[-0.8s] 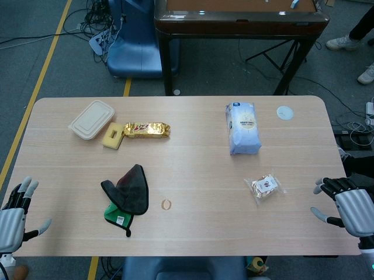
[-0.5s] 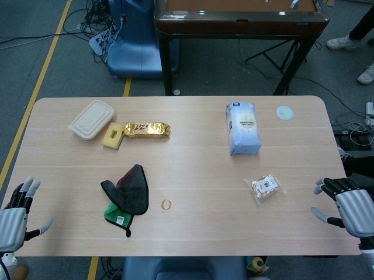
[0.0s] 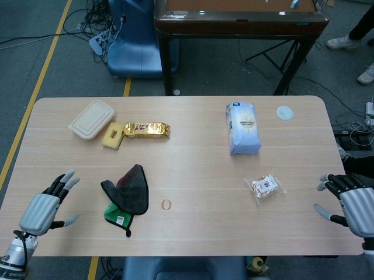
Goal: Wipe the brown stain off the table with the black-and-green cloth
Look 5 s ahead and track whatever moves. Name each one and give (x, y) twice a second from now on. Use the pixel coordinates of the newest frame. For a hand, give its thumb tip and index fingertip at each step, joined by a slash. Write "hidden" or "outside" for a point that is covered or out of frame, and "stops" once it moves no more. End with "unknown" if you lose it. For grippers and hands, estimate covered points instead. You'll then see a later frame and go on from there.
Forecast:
black-and-green cloth: (127, 198) (127, 198) (127, 198) (128, 197) (129, 199) (143, 205) (165, 214) (162, 203) (154, 195) (160, 207) (170, 220)
left robot hand: (78, 215)/(79, 178) (100, 212)/(116, 181) (112, 208)/(132, 180) (117, 204)/(134, 180) (122, 202)/(132, 186) (136, 205)/(143, 192) (159, 215)/(167, 201) (154, 203)/(162, 193) (146, 196)/(153, 187) (154, 208)/(161, 199) (164, 219)/(172, 212)
right robot hand: (314, 205)/(318, 190) (316, 206)/(320, 191) (318, 206)/(322, 191) (319, 206)/(323, 191) (320, 206)/(324, 192) (319, 206)/(323, 192) (320, 206)/(324, 192) (321, 207)/(326, 192) (320, 207)/(325, 192) (321, 207)/(326, 193) (324, 207)/(328, 192)

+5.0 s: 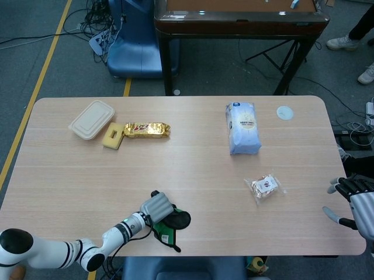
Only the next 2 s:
black-and-green cloth: (170, 220) (148, 194) (127, 175) stops
left robot hand: (164, 219)/(172, 212) (142, 196)/(149, 186) (121, 176)/(127, 166) (123, 175)/(133, 145) (95, 181)/(95, 144)

